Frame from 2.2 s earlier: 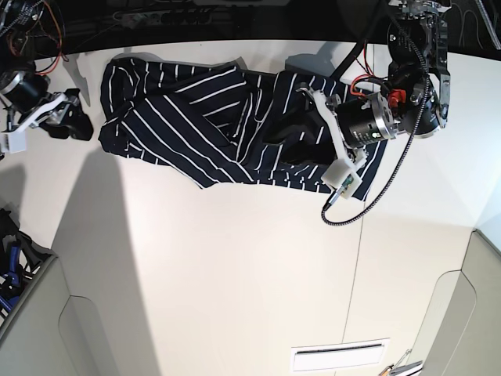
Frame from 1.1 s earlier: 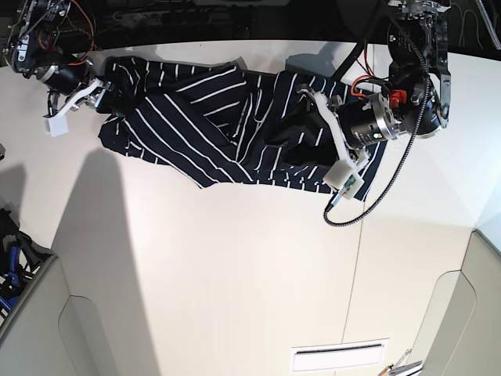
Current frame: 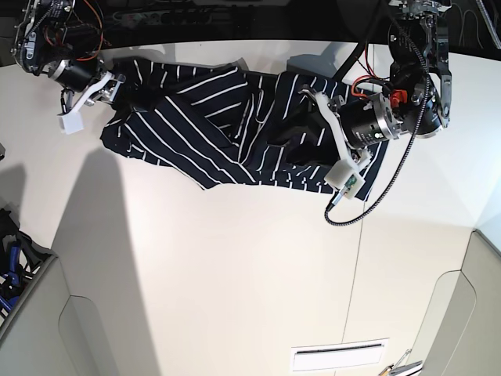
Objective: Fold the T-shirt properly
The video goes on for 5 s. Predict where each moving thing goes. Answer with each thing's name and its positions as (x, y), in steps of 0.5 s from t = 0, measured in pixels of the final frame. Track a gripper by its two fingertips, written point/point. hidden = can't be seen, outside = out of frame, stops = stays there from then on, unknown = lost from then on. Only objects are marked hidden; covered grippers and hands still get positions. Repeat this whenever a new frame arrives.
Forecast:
navy T-shirt with white stripes: (243, 128) (251, 132) (229, 133) (206, 134) (186, 147) (230, 145) (239, 142) (240, 141) (240, 139) (240, 141) (243, 148)
robot's left gripper: (288, 157)/(269, 137) (288, 157)/(269, 137) (287, 158)/(270, 139) (334, 174)/(318, 161) (327, 124)/(313, 116) (309, 120)/(295, 112) (309, 123)/(296, 115) (369, 140)/(357, 137) (356, 141)/(352, 139) (260, 101)/(256, 96) (262, 78)/(259, 75)
robot's right gripper: (153, 110)/(135, 108) (154, 131)/(134, 129) (140, 133)/(138, 133) (93, 142)/(91, 142) (68, 193)/(66, 193) (200, 200)/(197, 201) (293, 146)/(277, 160) (323, 135)/(305, 155) (229, 239)/(228, 239) (207, 246)/(206, 246) (220, 226)/(219, 226)

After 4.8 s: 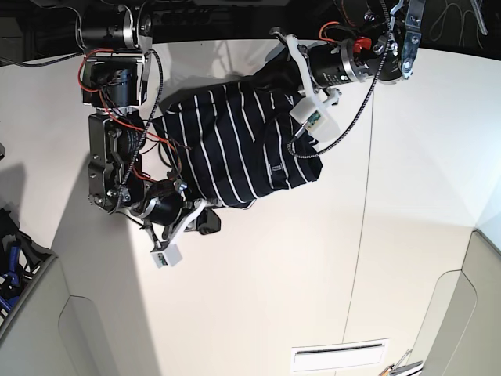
navy T-shirt with white stripes: (240, 142) (249, 157) (252, 168) (255, 167) (257, 165) (260, 163) (261, 159) stops
robot's left gripper: (255, 84)/(251, 80) (291, 111)/(287, 108) (309, 169)/(305, 167) (313, 199)/(309, 197) (327, 213)/(323, 210) (303, 166)/(299, 163) (296, 152)/(292, 150) (301, 169)/(297, 166) (299, 168)/(295, 165) (355, 155)/(352, 154) (391, 56)/(388, 55)
robot's right gripper: (217, 232)/(216, 232) (222, 219)/(221, 219) (211, 191)/(211, 191) (223, 164)/(222, 164) (201, 180)/(200, 180) (211, 194)/(210, 194) (234, 171)/(234, 171) (240, 158)/(239, 159) (234, 185)/(233, 185) (160, 184)/(160, 185) (129, 99)/(128, 99)

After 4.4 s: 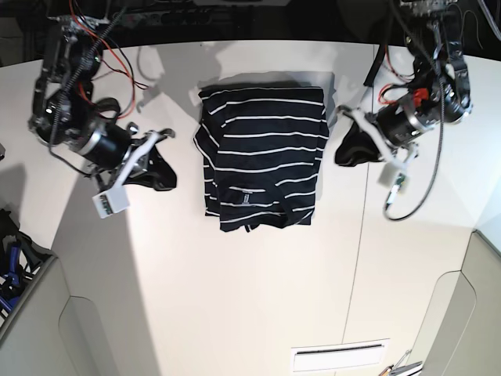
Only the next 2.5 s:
robot's left gripper: (341, 161)/(337, 159) (389, 81)/(387, 79) outside outside outside outside
robot's right gripper: (174, 186)/(173, 186) (131, 121)/(131, 122) (129, 18)/(128, 19) outside outside outside

